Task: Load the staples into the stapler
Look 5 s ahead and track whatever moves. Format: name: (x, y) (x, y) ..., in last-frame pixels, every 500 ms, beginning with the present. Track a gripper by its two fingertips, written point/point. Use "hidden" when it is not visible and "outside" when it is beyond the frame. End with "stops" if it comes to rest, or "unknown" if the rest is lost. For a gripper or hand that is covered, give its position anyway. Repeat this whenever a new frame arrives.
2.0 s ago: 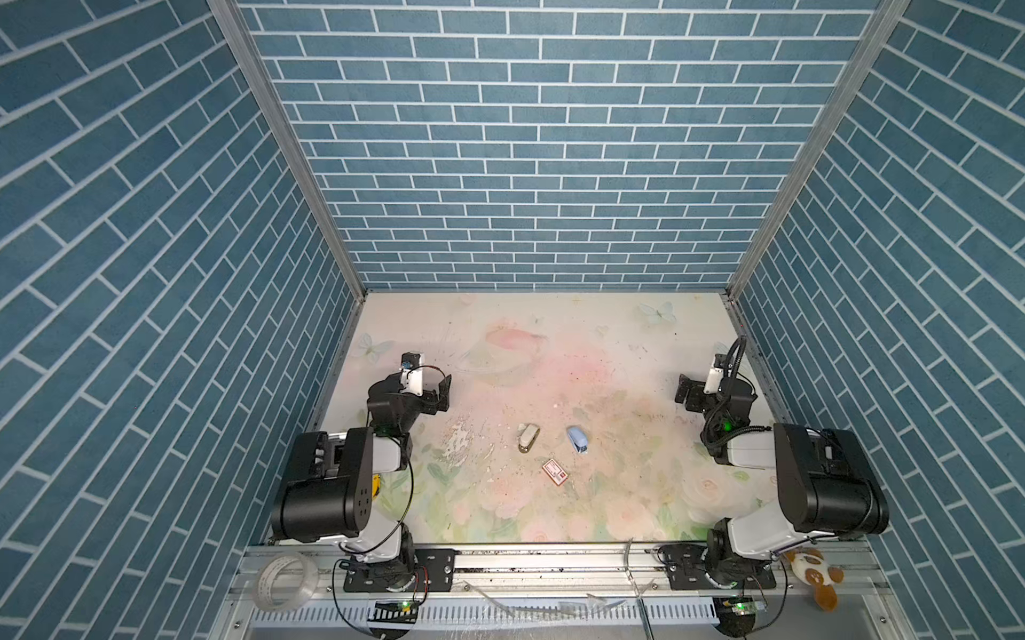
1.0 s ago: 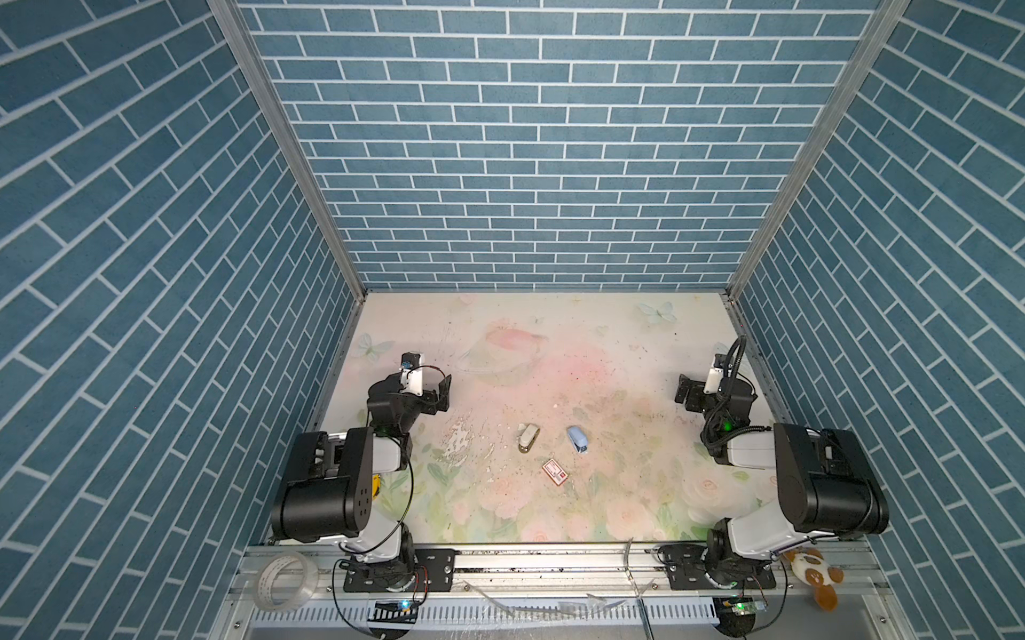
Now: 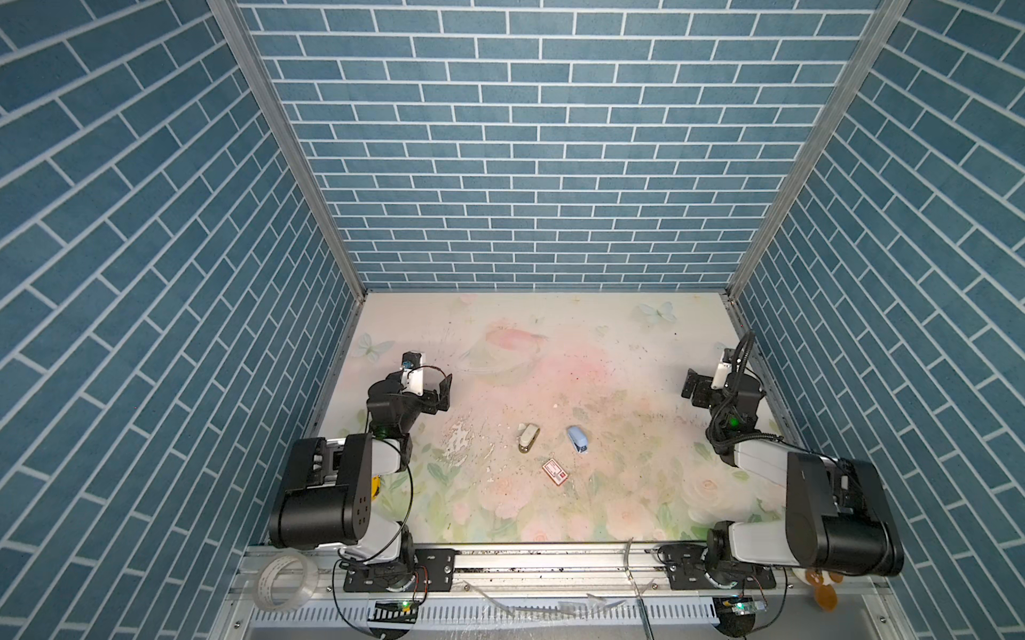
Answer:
robot's left gripper: (414, 369)/(451, 377) (413, 336)/(451, 349) (505, 374)/(516, 415) (542, 430)/(537, 471) (557, 445)/(547, 481) (558, 451)/(548, 481) (556, 457)/(547, 480) (554, 464)/(548, 480) (555, 469)/(553, 484) (566, 472)/(566, 490) (560, 469)/(560, 493)
robot's right gripper: (690, 372)/(729, 379) (703, 374)/(742, 388) (649, 407)/(668, 418) (640, 437)/(652, 448) (644, 442)/(654, 451) (647, 445)/(655, 455) (647, 446)/(655, 455) (647, 448)/(655, 457) (644, 450)/(652, 459) (628, 454)/(635, 464) (622, 456)/(626, 464)

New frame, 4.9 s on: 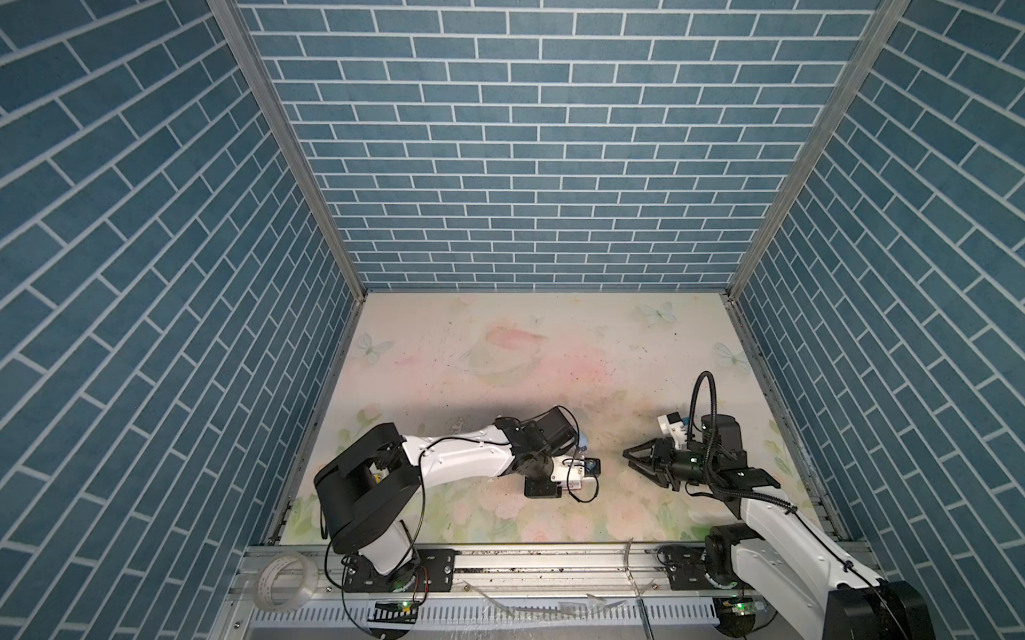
robot's right gripper: (624, 453)/(628, 462) (605, 467)/(611, 475) (592, 463)/(598, 470) (588, 470)/(593, 476) (586, 474)/(591, 479) stops

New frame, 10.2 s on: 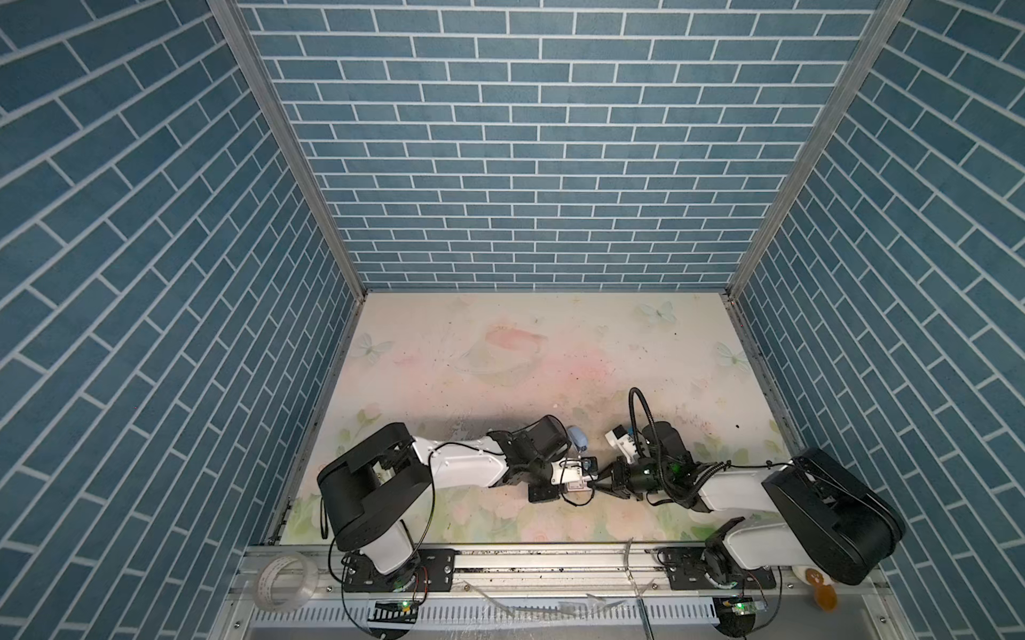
red and white staple box: (580, 483) (583, 483) (588, 483) (601, 482) (609, 480) (609, 480) (609, 480) (609, 480) (609, 480) hidden hidden
robot's left gripper: (563, 479)/(563, 492) (564, 478)/(565, 491) (564, 478)/(565, 491) (564, 478)/(565, 491) (564, 476)/(565, 493) (563, 470)/(565, 495) (563, 466)/(565, 496) (563, 459)/(567, 497) stops
robot's right gripper: (588, 484)/(588, 484) (591, 483)/(591, 483) (597, 483)/(597, 483) (611, 484)/(611, 484) (619, 481)/(624, 484) (620, 474)/(627, 478) (614, 470)/(619, 473) (600, 483)/(604, 485) (590, 490)/(594, 492) (580, 488)/(584, 489) (578, 487)/(582, 488)

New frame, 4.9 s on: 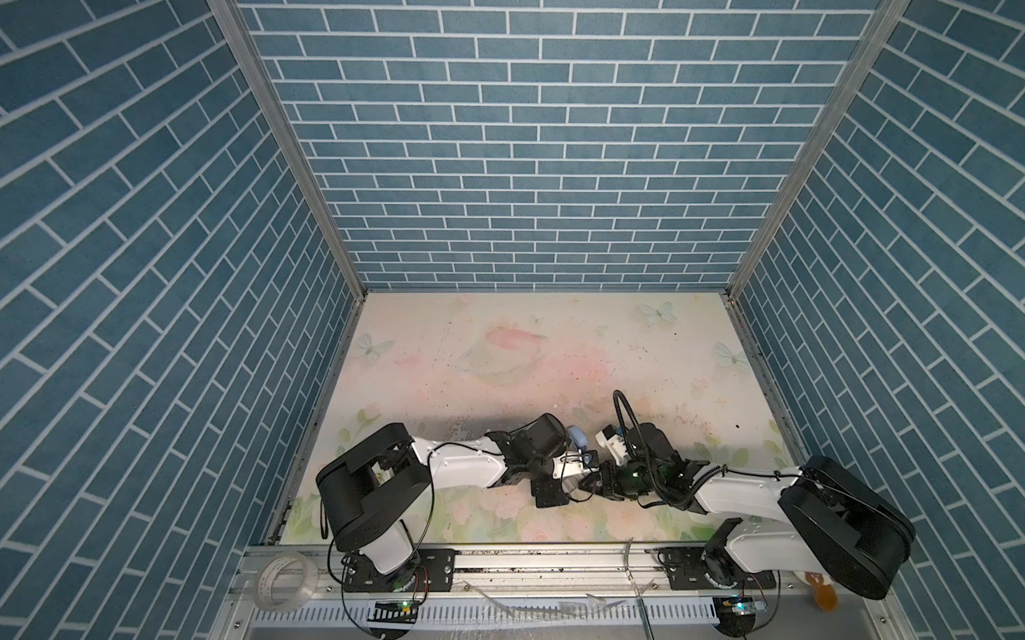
robot's left gripper: (563, 453)/(568, 498) (563, 454)/(568, 498) (563, 455)/(567, 499) (560, 457)/(565, 502) (559, 458)/(561, 503) (540, 398)/(551, 440) (512, 398)/(531, 430) (530, 376)/(514, 415) (569, 392)/(549, 425) (584, 422)/(569, 442) (586, 431)/(573, 447)
robot's right gripper: (579, 486)/(583, 488) (576, 487)/(580, 489) (572, 490)/(575, 492) (570, 489)/(573, 490) (571, 483)/(576, 485) (590, 470)/(596, 471) (610, 467)/(617, 469) (616, 461)/(625, 464) (629, 444)/(637, 447) (646, 456)/(652, 460) (647, 461)/(652, 464)

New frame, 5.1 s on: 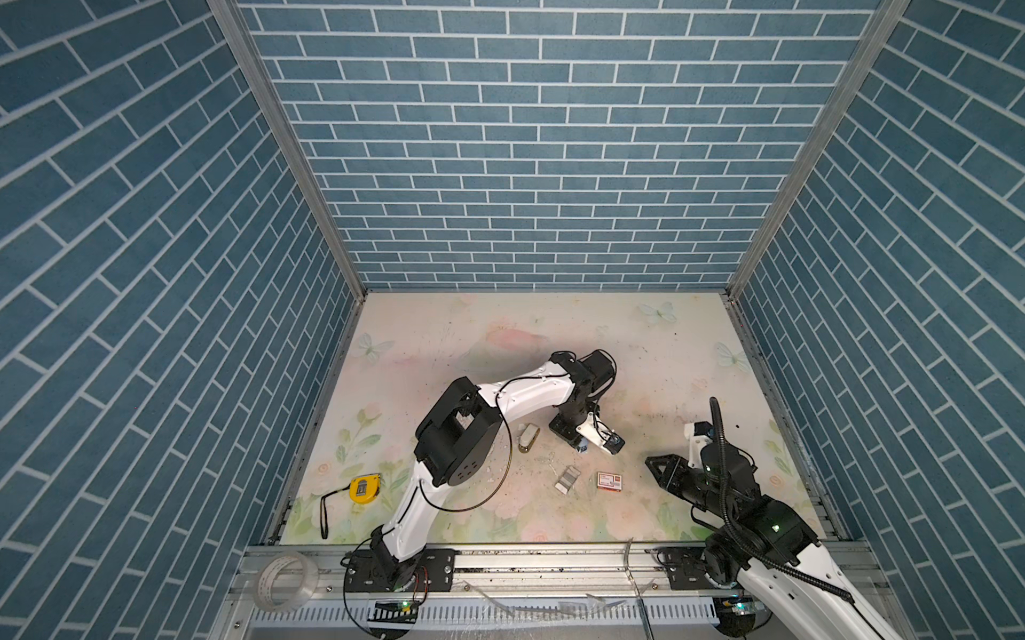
blue stapler: (577, 437) (578, 437) (579, 438) (579, 430) (580, 419) stops
robot's left gripper: (585, 432)/(573, 446) (585, 434)/(577, 444) (582, 437)/(577, 446) (577, 423)/(574, 433) (579, 415)/(577, 426) (580, 412)/(580, 423) (583, 413)/(583, 424) (584, 411)/(585, 422) (585, 409)/(586, 420) (586, 406)/(587, 417) (578, 409)/(578, 420)
robot's right gripper: (647, 461)/(652, 464) (648, 460)/(652, 463) (646, 464)/(650, 467) (629, 456)/(633, 458) (604, 429)/(608, 432) (593, 424)/(596, 426) stops

